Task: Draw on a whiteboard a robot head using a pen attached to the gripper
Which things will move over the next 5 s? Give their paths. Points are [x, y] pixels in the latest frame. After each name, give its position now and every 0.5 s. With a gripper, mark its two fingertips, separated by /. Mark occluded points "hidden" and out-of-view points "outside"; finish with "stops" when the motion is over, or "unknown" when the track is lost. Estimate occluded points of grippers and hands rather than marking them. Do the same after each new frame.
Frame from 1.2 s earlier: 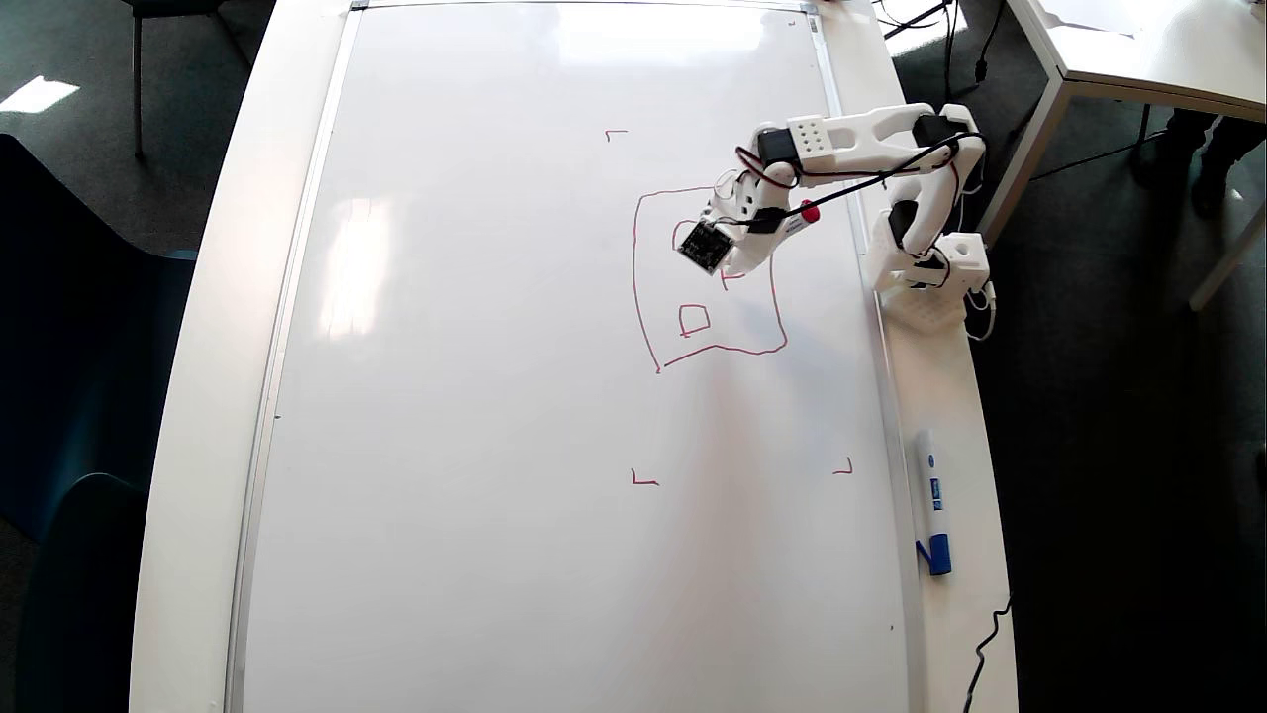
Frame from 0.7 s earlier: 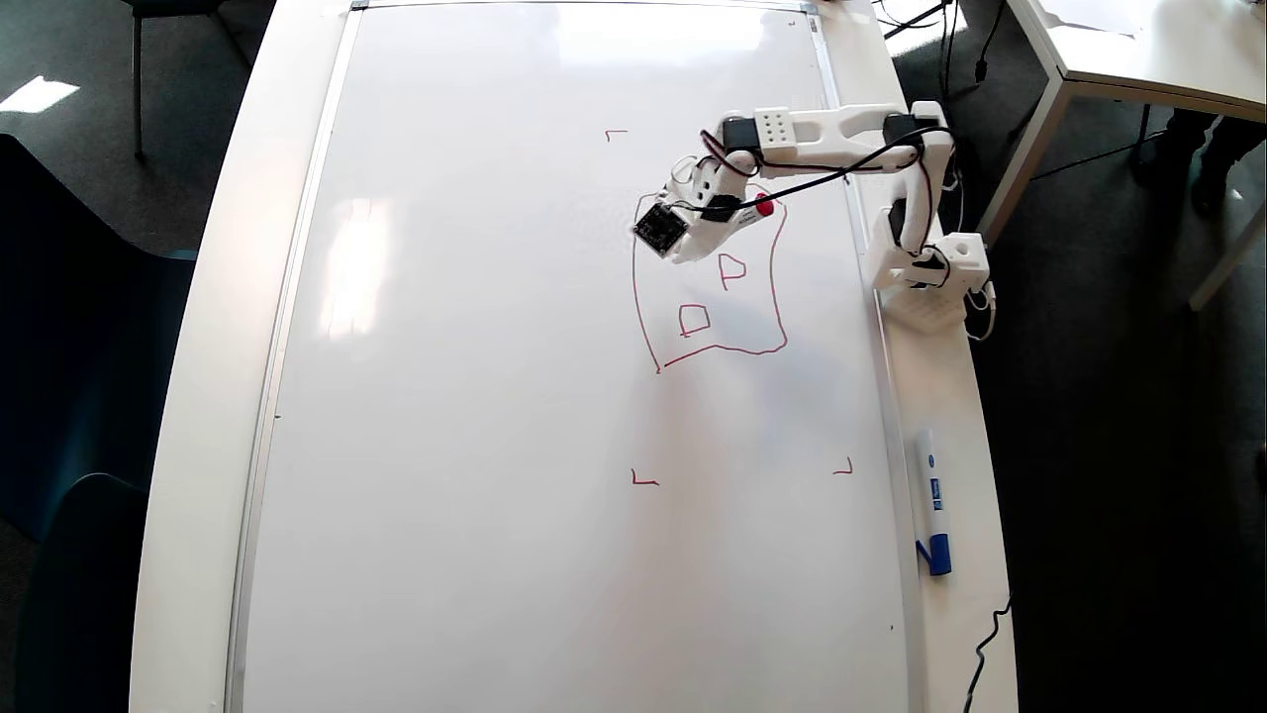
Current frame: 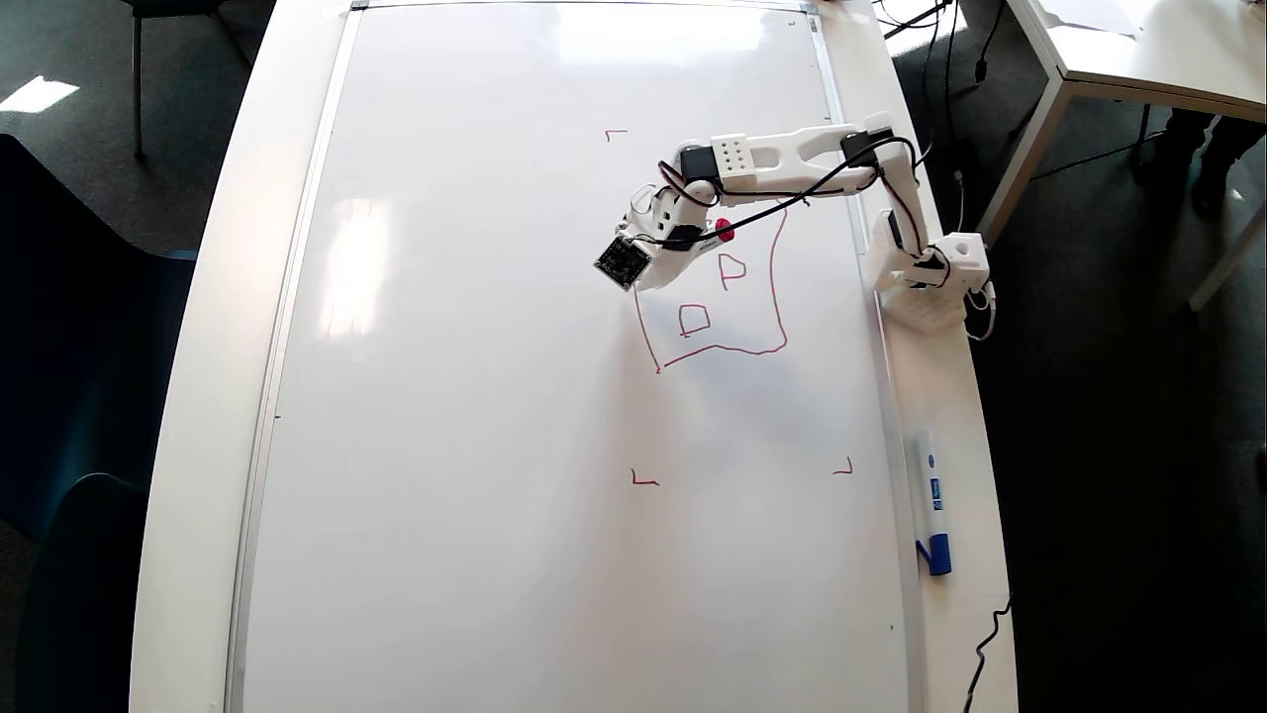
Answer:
red marker pen: [679, 257] [681, 260] [684, 262] [664, 266] [649, 269] [648, 275] [644, 281] [636, 269] [643, 255] [641, 238] [639, 220]
gripper: [620, 287]/[620, 287] [622, 290]/[622, 290] [630, 294]/[630, 294] [607, 298]/[607, 298] [595, 300]/[595, 300] [600, 318]/[600, 318] [585, 319]/[585, 319] [578, 294]/[578, 294] [592, 279]/[592, 279] [595, 295]/[595, 295] [588, 297]/[588, 297]

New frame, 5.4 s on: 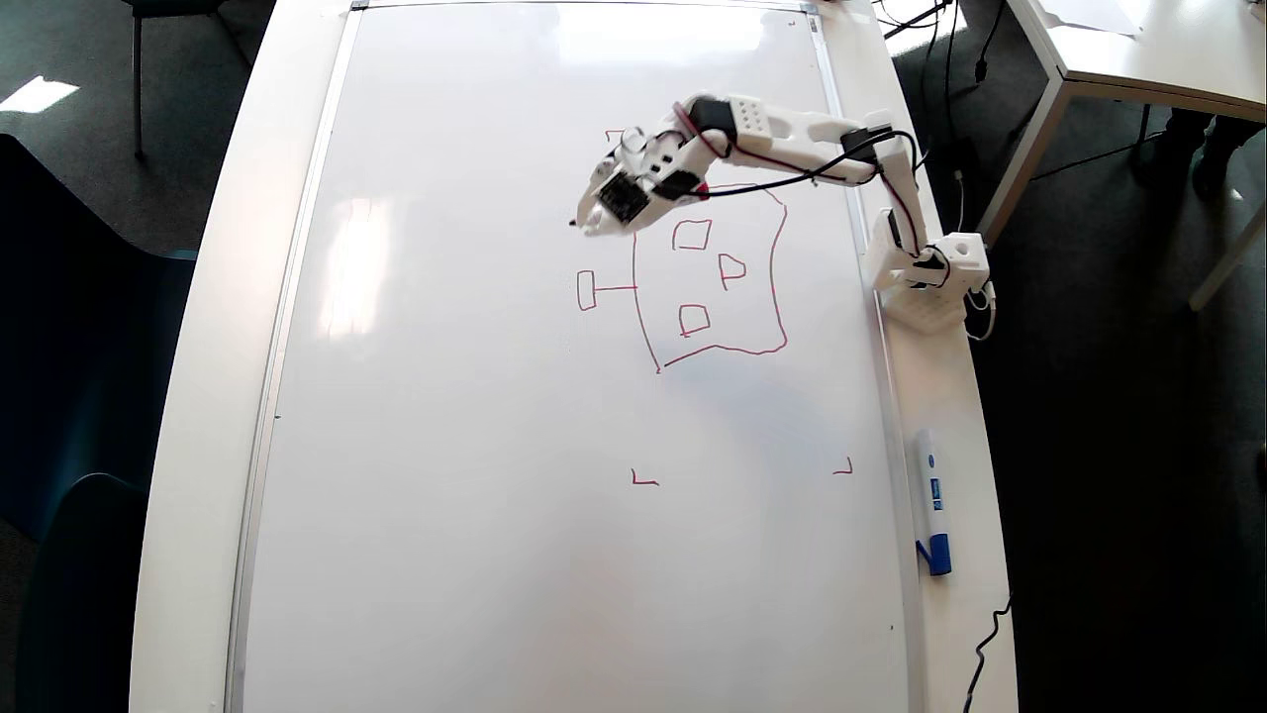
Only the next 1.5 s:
red marker pen: [637, 206] [711, 178] [784, 151] [857, 123]
gripper: [574, 220]/[574, 220] [672, 164]/[672, 164] [726, 129]/[726, 129] [838, 95]/[838, 95]

